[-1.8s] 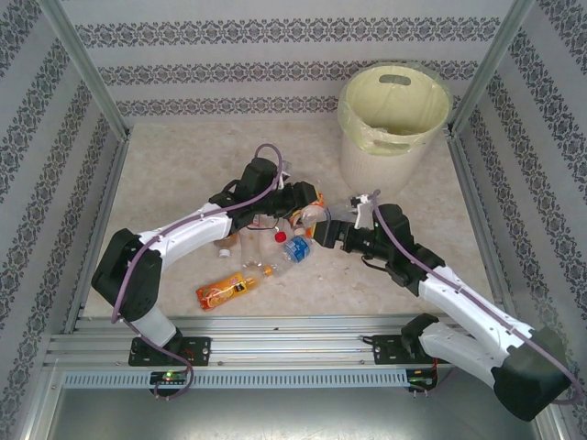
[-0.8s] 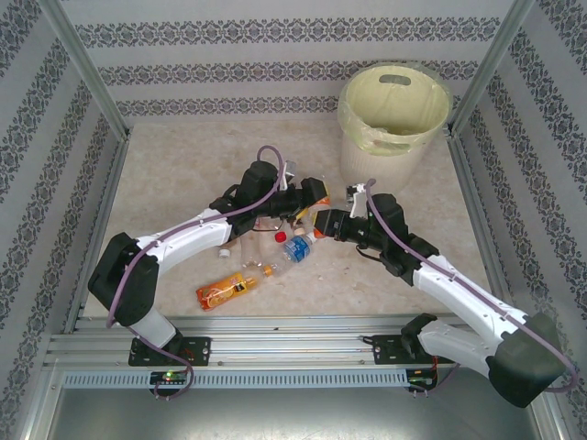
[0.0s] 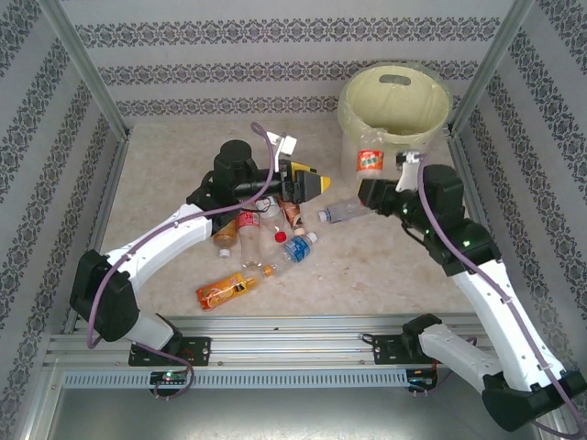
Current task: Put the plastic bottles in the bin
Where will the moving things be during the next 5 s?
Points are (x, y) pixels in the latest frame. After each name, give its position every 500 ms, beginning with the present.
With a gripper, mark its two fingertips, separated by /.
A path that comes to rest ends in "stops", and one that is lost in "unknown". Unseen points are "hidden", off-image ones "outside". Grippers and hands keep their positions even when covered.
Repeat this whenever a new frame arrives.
clear bottle with orange label: (370, 165) (400, 102) (383, 114) (373, 120) stops
small brown bottle: (290, 207) (290, 207) (290, 207) (290, 207) (290, 207) (290, 207) (290, 207) (290, 207) (290, 207) (292, 198) (294, 186)
robot's left gripper: (316, 172)/(329, 181) (310, 184)/(322, 202) (303, 178)/(318, 198) (302, 180)/(318, 200) (295, 181)/(314, 201) (277, 178)/(298, 205) (246, 204)/(272, 227) (237, 206)/(266, 226) (237, 206)/(266, 226) (238, 207)/(266, 227) (242, 209)/(269, 230)
robot's right gripper: (361, 183)/(375, 183) (389, 116)/(405, 119) (382, 97)/(398, 100) (385, 106)/(408, 110) (380, 124)/(408, 128) (327, 191)/(351, 186) (299, 200)/(321, 195) (282, 196)/(303, 190) (279, 197)/(298, 193) (279, 201)/(296, 197) (282, 185)/(298, 181)

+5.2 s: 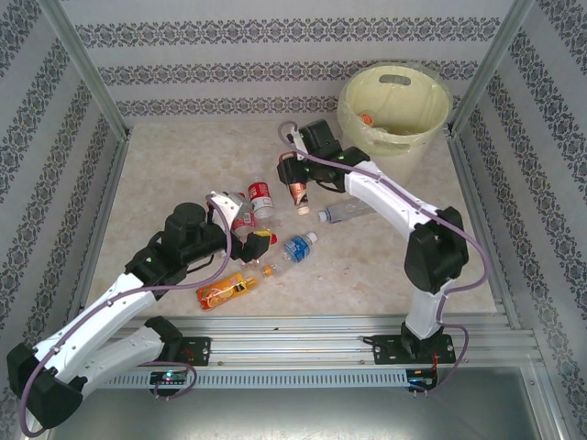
small brown bottle: (294, 181) (314, 162) (346, 133) (364, 127) (382, 120) (393, 124) (393, 132) stops
robot's left gripper: (244, 211)/(270, 233) (249, 209)/(273, 231) (250, 207)/(272, 232) (253, 208)/(274, 235) (253, 208)/(274, 235) (254, 209)/(274, 235) (257, 212)/(277, 238) (259, 218)/(279, 245) stops
robot's right gripper: (284, 172)/(300, 168) (303, 149)/(321, 144) (350, 97)/(372, 96) (384, 73)/(407, 76) (395, 80)/(418, 83) (387, 90)/(418, 94) (387, 95)/(422, 101) (379, 185)/(410, 198) (370, 210)/(392, 230) (360, 210)/(373, 234) (354, 205)/(363, 228)

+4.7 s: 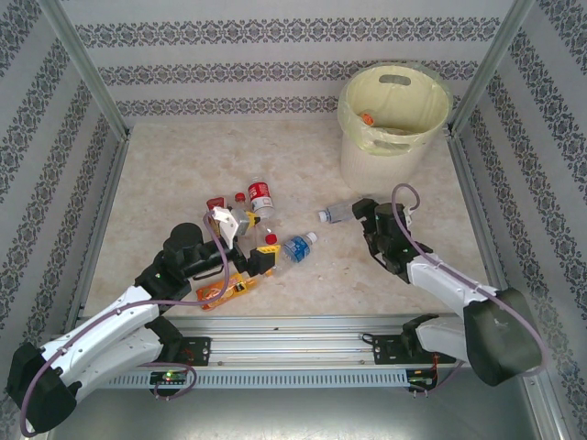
clear bottle with white cap: (350, 209) (350, 209) (350, 209) (350, 208) (350, 205) (359, 196) (378, 205) (406, 185) (421, 144) (414, 97) (406, 88)
robot's left gripper: (261, 220)/(280, 247) (261, 220)/(280, 247) (261, 221)/(280, 248) (261, 221)/(280, 248) (261, 221)/(280, 248) (261, 221)/(280, 248) (260, 220)/(279, 248) (262, 214)/(282, 242) (278, 187)/(300, 213) (283, 183)/(304, 211) (285, 189)/(306, 216)
robot's right gripper: (359, 207)/(369, 231) (349, 202)/(357, 225) (348, 199)/(353, 219) (348, 200)/(352, 217) (348, 198)/(351, 212) (359, 188)/(362, 202) (375, 201)/(385, 213) (397, 193)/(415, 199) (412, 146)/(434, 150) (408, 89)/(430, 93) (403, 76)/(422, 80)

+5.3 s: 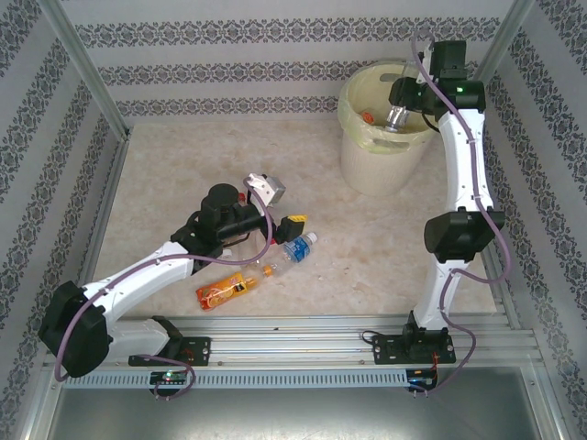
clear bottle with white cap: (402, 98) (396, 108) (393, 114) stops
bottle with blue label: (292, 252) (292, 252) (292, 252) (292, 252) (292, 252) (292, 252) (293, 253) (294, 253) (305, 249) (336, 240) (344, 240)
robot's left gripper: (286, 190)/(307, 217) (284, 193)/(306, 216) (281, 191)/(306, 211) (278, 190)/(304, 209) (263, 205)/(293, 214) (255, 235)/(283, 249) (267, 252)/(290, 270) (270, 255)/(289, 272) (283, 255)/(296, 267) (320, 251)/(330, 260) (326, 251)/(336, 258)
robot's right gripper: (397, 94)/(415, 99) (389, 103)/(416, 111) (394, 97)/(428, 107) (386, 125)/(422, 138) (350, 176)/(385, 179) (339, 221)/(368, 224) (343, 245)/(368, 247) (343, 251)/(368, 254) (345, 251)/(370, 257) (346, 239)/(361, 249) (347, 229)/(361, 243)

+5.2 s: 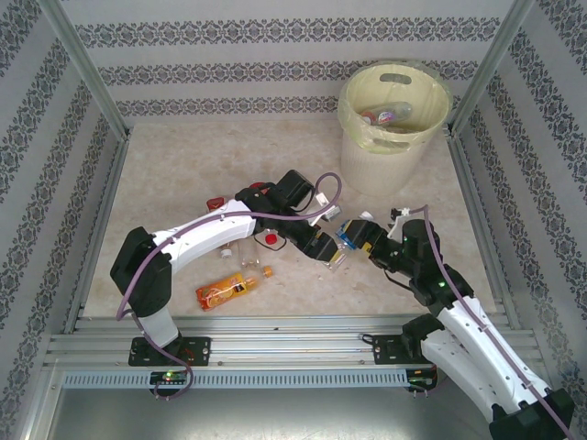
bottle with blue label: (348, 240) (349, 239) (359, 225) (371, 188) (382, 146) (394, 104) (389, 101) (377, 103) (366, 104) (364, 110) (364, 110)
robot's left gripper: (327, 250)/(337, 257) (328, 248)/(339, 257) (320, 230)/(333, 251) (300, 207)/(317, 233) (293, 199)/(313, 226) (291, 199)/(312, 227) (291, 200)/(312, 227) (291, 199)/(312, 226) (291, 199)/(312, 227) (286, 196)/(309, 223) (279, 193)/(305, 217)
robot's right gripper: (345, 227)/(359, 241) (344, 225)/(353, 236) (355, 212)/(367, 219) (367, 175)/(386, 179) (388, 120)/(412, 123) (393, 75)/(418, 80) (381, 88)/(403, 92) (371, 98)/(399, 101) (364, 97)/(393, 102) (370, 116)/(404, 119) (366, 191)/(398, 194)

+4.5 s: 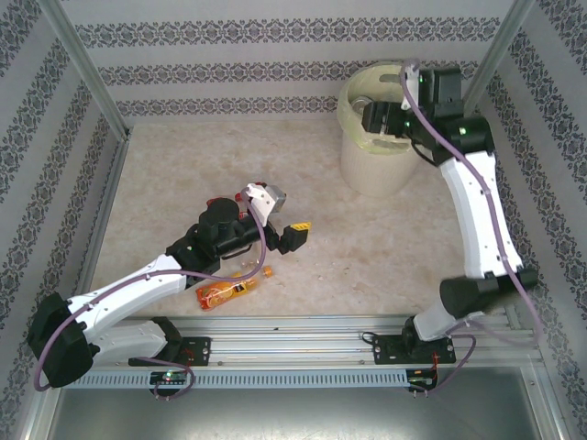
bottle with red and gold label: (221, 225) hidden hidden hidden (221, 225) (220, 225) (221, 223) (223, 220) (221, 225) (226, 221) (254, 197)
robot's left gripper: (286, 196)/(309, 223) (279, 193)/(305, 217) (238, 213)/(272, 222) (196, 232)/(231, 228) (201, 236)/(230, 233) (206, 241)/(233, 238) (210, 237)/(232, 234) (212, 231)/(231, 229) (210, 237)/(232, 235) (210, 241)/(231, 239) (219, 221)/(237, 219)
robot's right gripper: (370, 115)/(404, 118) (365, 190)/(398, 193) (357, 234)/(383, 238) (354, 247)/(378, 251) (343, 253)/(367, 255) (337, 240)/(362, 244) (333, 235)/(358, 237) (315, 222)/(342, 223) (311, 223)/(338, 221) (311, 224)/(338, 222) (307, 222)/(332, 222)

